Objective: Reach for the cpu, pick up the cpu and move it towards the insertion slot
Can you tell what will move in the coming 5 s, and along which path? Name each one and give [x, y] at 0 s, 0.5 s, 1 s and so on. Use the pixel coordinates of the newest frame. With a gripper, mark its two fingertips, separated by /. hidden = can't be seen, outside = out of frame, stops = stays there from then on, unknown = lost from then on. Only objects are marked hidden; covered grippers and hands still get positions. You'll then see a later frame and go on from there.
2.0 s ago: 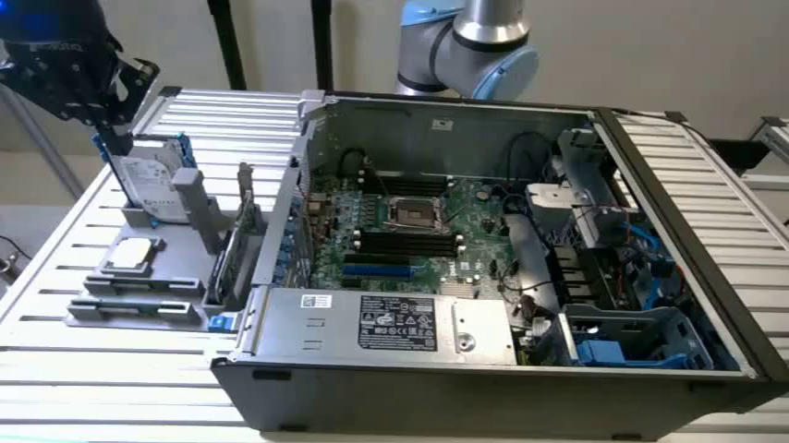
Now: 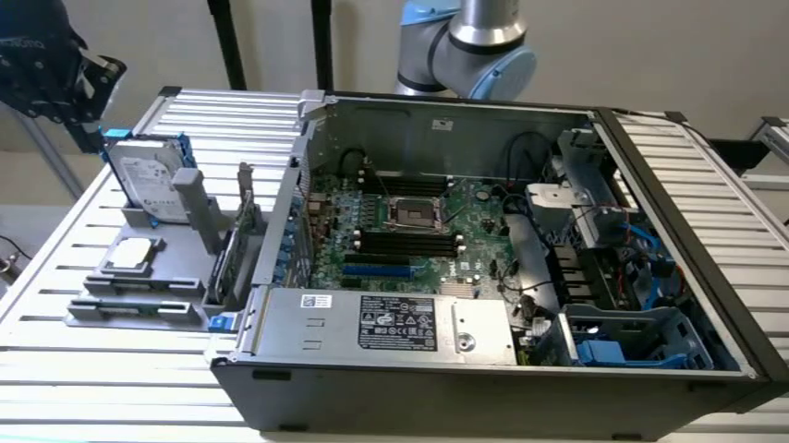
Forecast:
gripper: [95, 149]/[94, 149] [76, 146]/[76, 146] [65, 142]/[65, 142] [63, 141]/[63, 141] [63, 142]/[59, 141] [74, 142]/[48, 141] [85, 144]/[40, 143] [97, 149]/[37, 147] [105, 156]/[47, 154] [110, 162]/[53, 160] [114, 169]/[57, 167]

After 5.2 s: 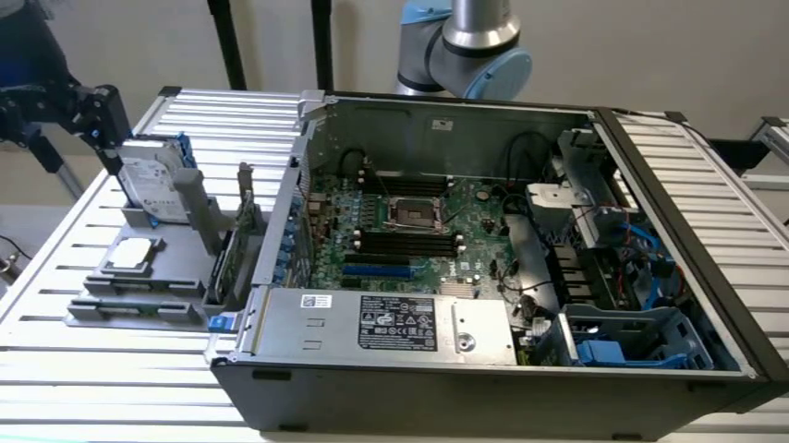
gripper: [115, 171]/[59, 169] [118, 177]/[63, 176] [122, 183]/[67, 182] [124, 189]/[70, 187] [125, 195]/[72, 193] [126, 200]/[74, 199] [128, 206]/[76, 204] [130, 211]/[79, 210] [133, 216]/[83, 215] [136, 221]/[86, 220] [138, 226]/[90, 225]

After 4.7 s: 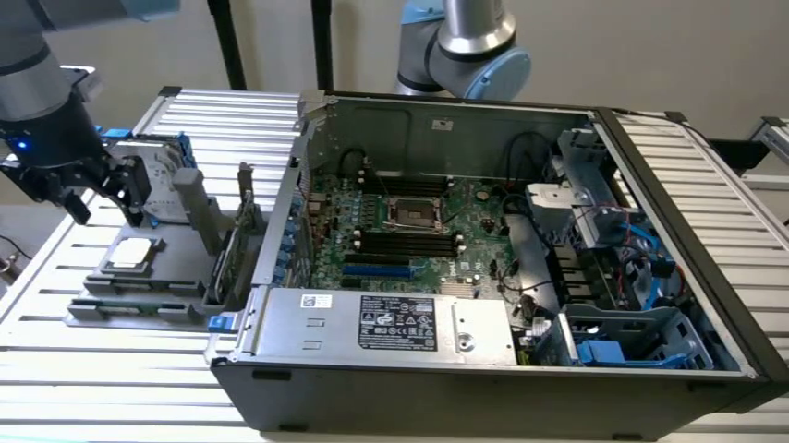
gripper: [137, 223]/[88, 222] [140, 228]/[91, 226] [142, 232]/[95, 231] [145, 237]/[98, 235] [147, 242]/[101, 240] [150, 246]/[104, 244] [151, 248]/[106, 246] stops

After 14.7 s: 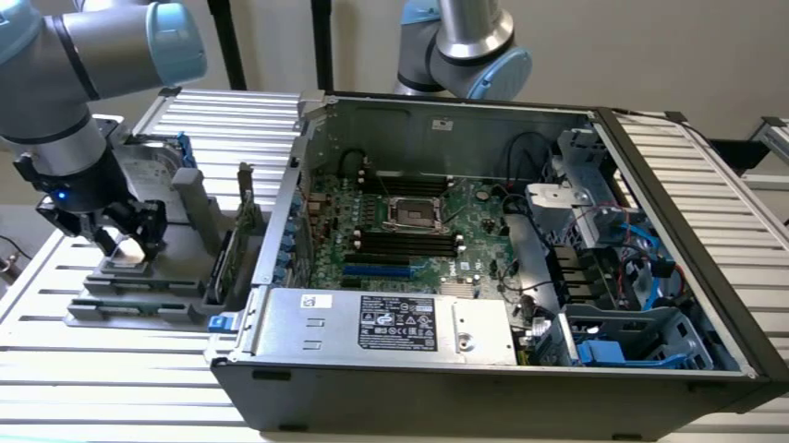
silver square CPU: [129, 253] [127, 250] [125, 246] [123, 242] [116, 232] [109, 220] [102, 209] [101, 197] [111, 183] [122, 170] [132, 157]
gripper: [152, 255]/[113, 253] [149, 255]/[116, 254] [148, 253]/[114, 251] [144, 247]/[110, 245] [138, 238]/[103, 236] [131, 226]/[95, 224] [124, 214]/[87, 212] [122, 201]/[83, 199] [130, 188]/[90, 185] [140, 173]/[99, 170] [154, 159]/[111, 156]

